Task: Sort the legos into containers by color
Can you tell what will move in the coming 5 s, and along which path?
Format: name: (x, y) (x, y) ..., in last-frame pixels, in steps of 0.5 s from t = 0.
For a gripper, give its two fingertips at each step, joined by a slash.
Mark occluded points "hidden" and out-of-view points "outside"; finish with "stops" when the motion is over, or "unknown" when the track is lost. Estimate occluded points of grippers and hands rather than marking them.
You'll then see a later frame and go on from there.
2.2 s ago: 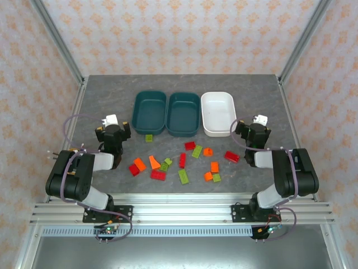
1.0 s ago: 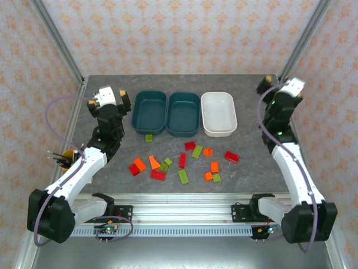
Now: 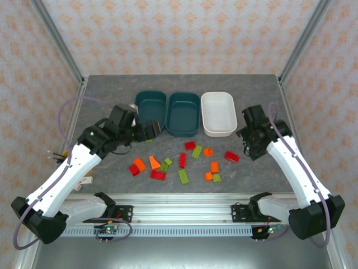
red rectangular brick: (232, 156) (232, 156) (231, 156) (226, 143) (221, 127) (218, 119) (219, 122) hidden (219, 122) stops
robot's left gripper: (135, 133)/(156, 128) (149, 148)/(169, 146) (150, 147)/(170, 145) (151, 146)/(171, 144) (142, 123)/(163, 116) (141, 119)/(160, 109) (130, 136)/(150, 126) (122, 163)/(137, 153) (129, 161)/(141, 154) (134, 163)/(145, 157) (135, 164)/(143, 160)
robot's right gripper: (243, 137)/(252, 152) (234, 149)/(236, 165) (229, 150)/(229, 163) (233, 154)/(233, 160) (226, 116)/(230, 121) (215, 120)/(221, 124) (209, 102)/(222, 107) (175, 143)/(189, 139) (169, 146)/(182, 141) stops

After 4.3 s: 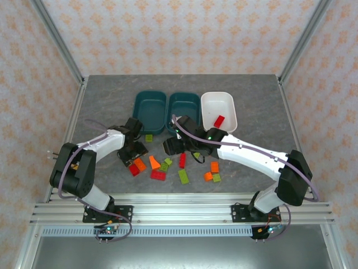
orange rectangular brick: (140, 164) (140, 164) (140, 164) (144, 147) (148, 126) (149, 118) stops
robot's left gripper: (132, 163)/(143, 155) (135, 165)/(144, 159) (136, 164)/(142, 160) (137, 145)/(143, 142) (143, 113)/(149, 110) (143, 117)/(153, 113) (139, 97)/(153, 90) (152, 147)/(167, 145) (152, 155)/(167, 153) (154, 153)/(169, 152) (156, 155)/(170, 154)
robot's right gripper: (167, 146)/(180, 141) (167, 146)/(180, 141) (167, 146)/(180, 141) (169, 133)/(183, 130) (179, 110)/(194, 113) (186, 115)/(201, 119) (198, 124)/(214, 128) (220, 160)/(235, 167) (218, 171)/(227, 181) (215, 171)/(221, 180) (215, 171)/(222, 180)

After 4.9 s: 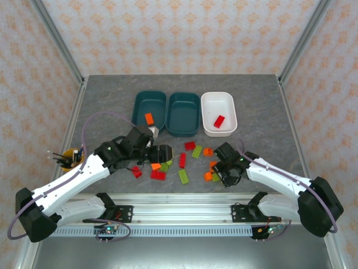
green square brick: (216, 178) (217, 178) (217, 179) (212, 171) (201, 150) (189, 128) (182, 116) stops
orange sloped brick: (154, 163) (154, 163) (154, 163) (154, 163) (154, 163) (154, 163) (154, 163) (154, 163) (154, 163) (153, 156) (151, 122)
robot's left gripper: (156, 155)/(171, 154) (157, 155)/(171, 154) (157, 155)/(171, 153) (158, 154)/(172, 153) (162, 139)/(175, 135) (145, 125)/(159, 116) (139, 134)/(153, 125) (141, 154)/(153, 147) (148, 162)/(156, 157) (148, 161)/(152, 159) (143, 114)/(147, 111)
robot's right gripper: (216, 171)/(222, 180) (214, 172)/(220, 181) (214, 174)/(220, 182) (216, 176)/(220, 181) (206, 140)/(211, 144) (181, 114)/(186, 116) (178, 115)/(187, 118) (168, 116)/(179, 116) (178, 141)/(189, 139) (177, 141)/(189, 139) (178, 125)/(191, 125)

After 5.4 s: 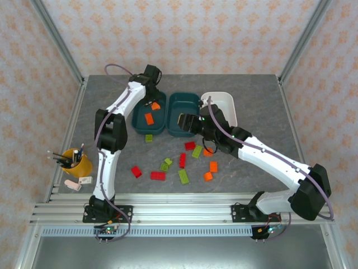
short red brick: (190, 146) (190, 146) (190, 146) (190, 146) (190, 146) (190, 146) (190, 146) (189, 147) hidden hidden (218, 124)
robot's left gripper: (149, 102)/(153, 100) (148, 108)/(157, 104) (142, 97)/(153, 90) (132, 140)/(144, 134) (130, 158)/(141, 152) (130, 158)/(141, 152) (130, 158)/(141, 152) (130, 158)/(142, 151) (130, 158)/(142, 151) (145, 146)/(156, 141) (160, 135)/(172, 130)
robot's right gripper: (182, 118)/(195, 120) (205, 133)/(218, 138) (212, 139)/(224, 144) (203, 143)/(215, 146) (187, 146)/(199, 148) (181, 147)/(195, 143) (185, 146)/(198, 142) (185, 148)/(197, 144) (186, 147)/(194, 145) (196, 132)/(205, 131) (215, 123)/(223, 124)

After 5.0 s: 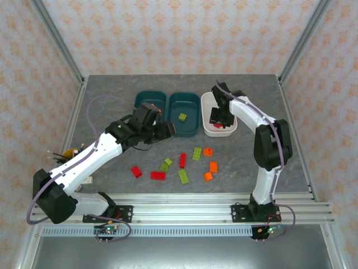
long narrow red brick: (182, 160) (182, 160) (182, 160) (182, 160) (182, 160) (182, 160) (182, 160) (182, 160) (182, 160) (185, 157) (187, 154)
robot's left gripper: (160, 135)/(172, 130) (156, 138)/(169, 133) (137, 148)/(150, 143) (140, 143)/(153, 142) (143, 141)/(154, 141) (146, 139)/(152, 138) (155, 138)/(161, 138) (175, 126)/(182, 126) (173, 129)/(184, 129) (139, 129)/(156, 126) (129, 152)/(145, 148)
robot's right gripper: (215, 123)/(223, 124) (211, 124)/(222, 127) (199, 115)/(211, 115) (183, 146)/(195, 144) (185, 144)/(198, 142) (186, 143)/(199, 142) (190, 131)/(204, 130) (200, 122)/(213, 124) (201, 127)/(214, 130) (179, 152)/(192, 153) (182, 159)/(187, 161)

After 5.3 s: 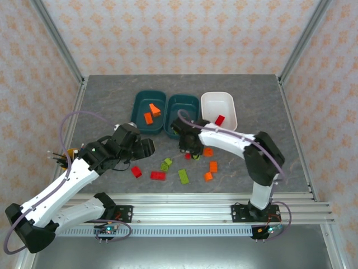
long narrow red brick: (189, 152) (208, 124) (215, 113) stops
small green brick: (168, 161) (168, 161) (168, 161) (168, 161) (168, 161) hidden hidden hidden (185, 125) stops
robot's left gripper: (135, 151)/(151, 146) (148, 146)/(163, 142) (152, 148)/(167, 144) (158, 156)/(172, 156) (162, 158)/(175, 163) (166, 161)/(173, 165) (173, 139)/(179, 141) (181, 122)/(187, 123) (179, 126)/(190, 127) (168, 109)/(182, 108) (122, 136)/(137, 130)
robot's right gripper: (187, 150)/(191, 151) (216, 106)/(219, 107) (210, 110)/(219, 114) (201, 119)/(213, 121) (209, 144)/(221, 147) (209, 144)/(221, 148) (209, 138)/(221, 142) (208, 123)/(219, 128) (208, 124)/(220, 128) (207, 126)/(220, 129) (177, 148)/(190, 144)

